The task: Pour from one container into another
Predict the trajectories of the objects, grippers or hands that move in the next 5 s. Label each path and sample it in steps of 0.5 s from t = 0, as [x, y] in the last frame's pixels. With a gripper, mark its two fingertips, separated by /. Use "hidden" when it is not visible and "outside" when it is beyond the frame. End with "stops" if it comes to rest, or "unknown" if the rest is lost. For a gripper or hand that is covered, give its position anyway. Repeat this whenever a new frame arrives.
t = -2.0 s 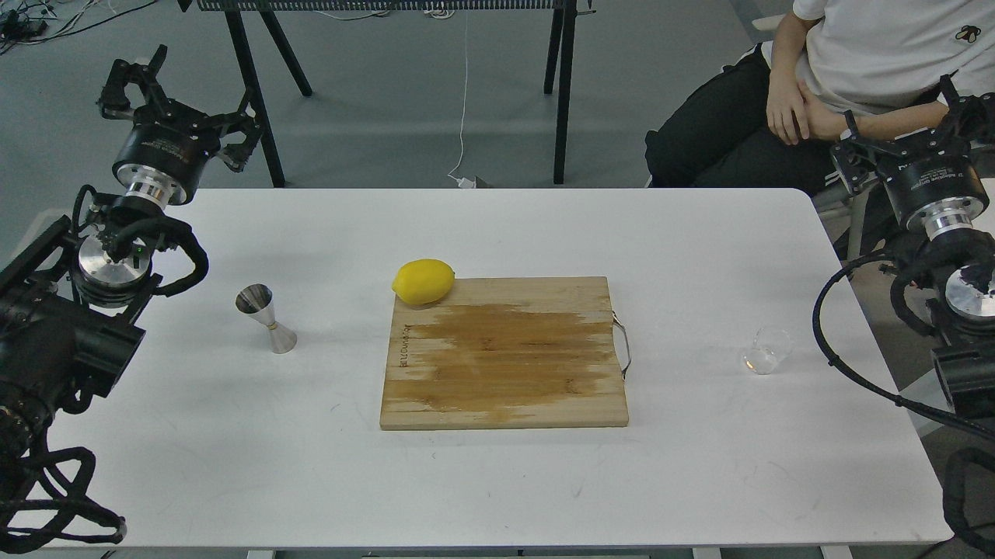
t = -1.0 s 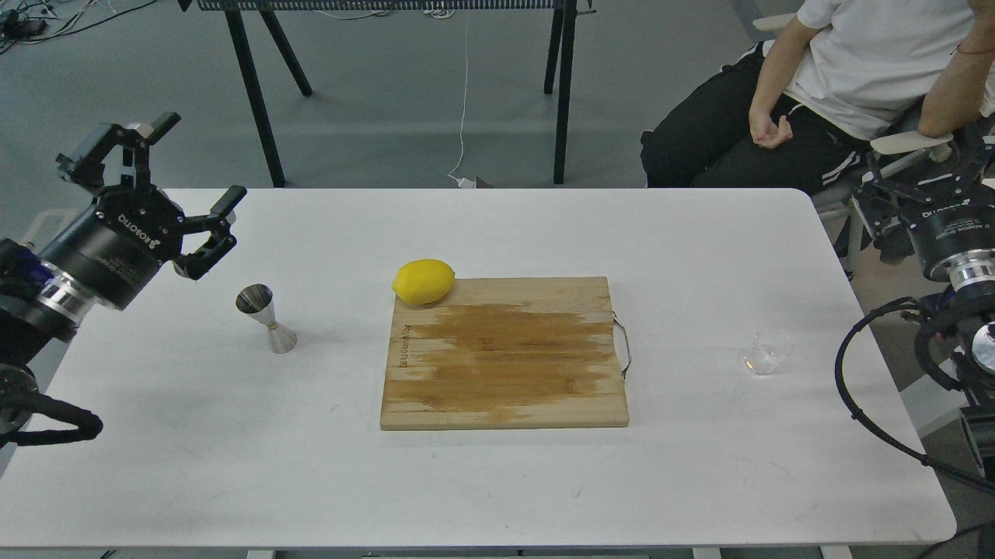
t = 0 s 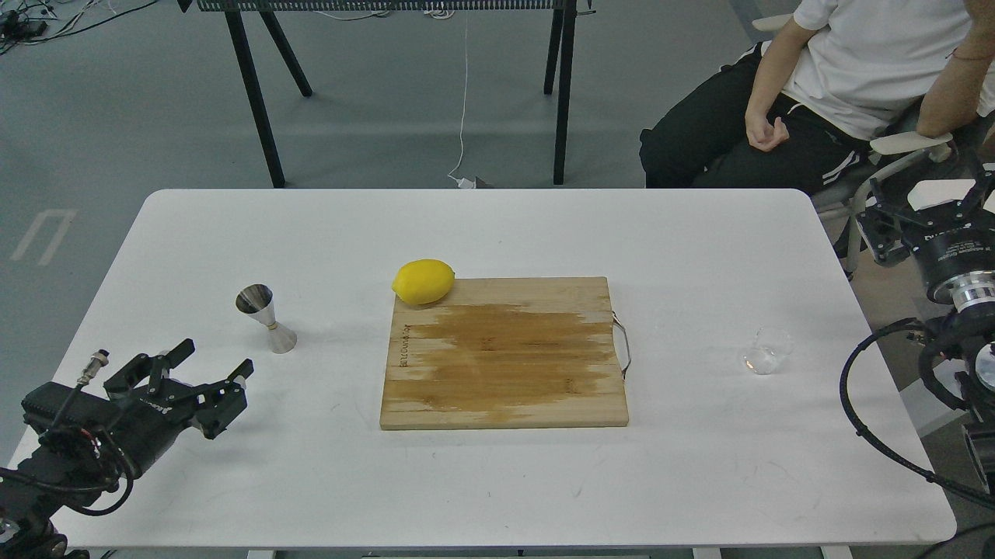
steel jigger: [266, 318] [266, 318] [269, 317] [284, 306] [359, 254] [461, 273] [522, 309] [524, 323] stops
robot's left gripper: [252, 366]/[199, 347] [287, 331]/[246, 319] [296, 321]/[279, 317] [294, 315]/[291, 314] [376, 250]/[374, 249] [489, 287]/[488, 285] [537, 327]/[535, 325] [535, 334]/[525, 323] [542, 344]/[518, 316] [526, 350]/[494, 308] [462, 299]/[423, 262]
robot's right gripper: [971, 154]/[882, 179] [989, 163]/[899, 188] outside/[910, 192] outside/[926, 192] outside/[952, 210] outside/[962, 223] outside/[964, 226] outside/[967, 232] outside/[967, 233] outside/[967, 233] outside

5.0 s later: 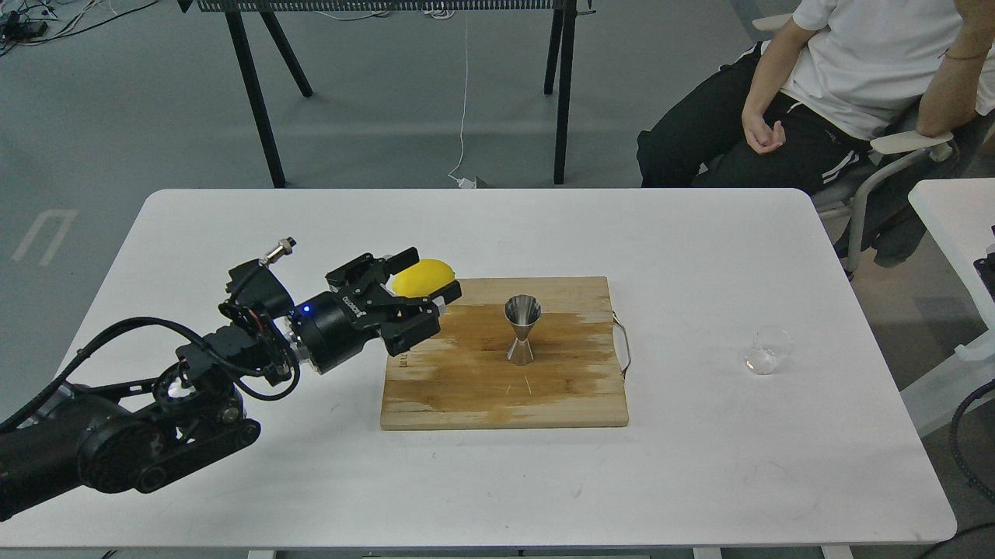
small clear glass cup: [766, 353] [766, 353] [766, 353] [766, 353] [766, 353] [766, 353] [766, 353] [766, 352] [762, 350] [733, 313] [669, 264]
robot's left gripper: [460, 292]/[420, 257] [285, 46]/[299, 100] [178, 50]/[253, 102] [178, 57]/[253, 102] [173, 65]/[247, 110] [171, 63]/[245, 108] [163, 68]/[237, 112] [159, 70]/[234, 115] [158, 67]/[234, 112] [143, 62]/[221, 108] [122, 57]/[202, 104]
robot's right gripper: outside outside outside/[913, 283] [910, 330]/[834, 343] [871, 342]/[800, 350] [817, 355]/[754, 366] [802, 357]/[744, 365] [787, 338]/[743, 344] [768, 342]/[741, 345] [742, 298]/[717, 304] [663, 250]/[639, 264]

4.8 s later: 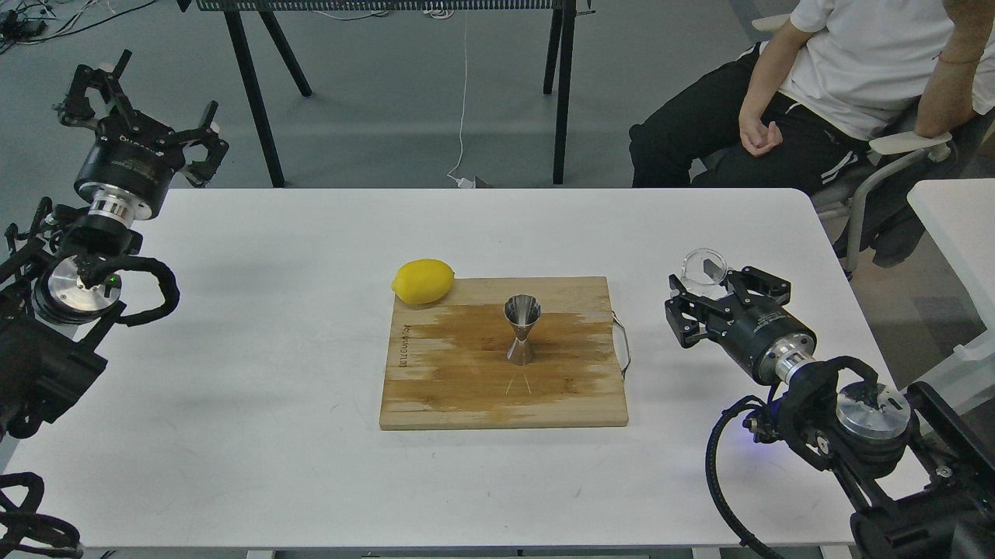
small clear glass cup: [706, 272] [607, 250] [578, 254] [563, 256] [551, 258] [539, 258] [537, 259] [536, 264] [534, 275] stops
robot's left gripper: [126, 58]/[205, 104] [120, 56]/[200, 103] [119, 57]/[199, 103] [120, 58]/[199, 104] [118, 56]/[199, 103] [117, 56]/[197, 102] [112, 55]/[193, 102] [111, 55]/[192, 102] stops
robot's right gripper: [697, 259]/[672, 269] [608, 230]/[587, 250] [577, 229]/[562, 253] [567, 233]/[555, 258] [547, 232]/[540, 258] [541, 225]/[537, 251] [536, 228]/[535, 253] [535, 232]/[535, 256] [533, 243]/[537, 264] stops

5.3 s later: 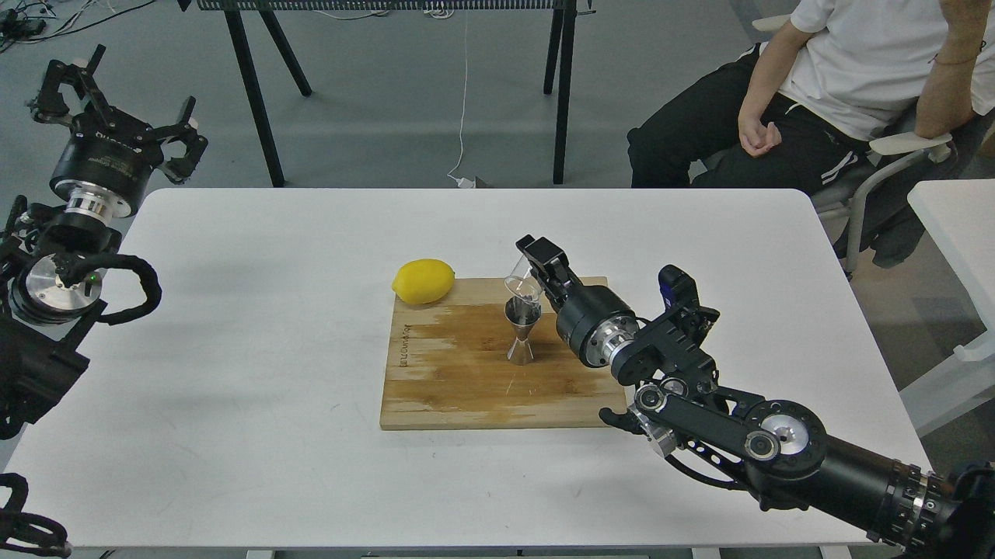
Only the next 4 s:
small clear glass cup: [527, 278] [525, 279] [547, 284] [577, 249] [667, 270] [743, 310] [740, 328] [734, 337] [734, 337]
robot's right gripper: [522, 243]/[531, 261] [516, 248]/[527, 264] [538, 248]/[549, 264] [583, 216]/[576, 242] [691, 250]/[667, 264] [740, 301]/[715, 306] [744, 323]/[712, 329] [757, 324]/[713, 331] [785, 232]/[721, 252]

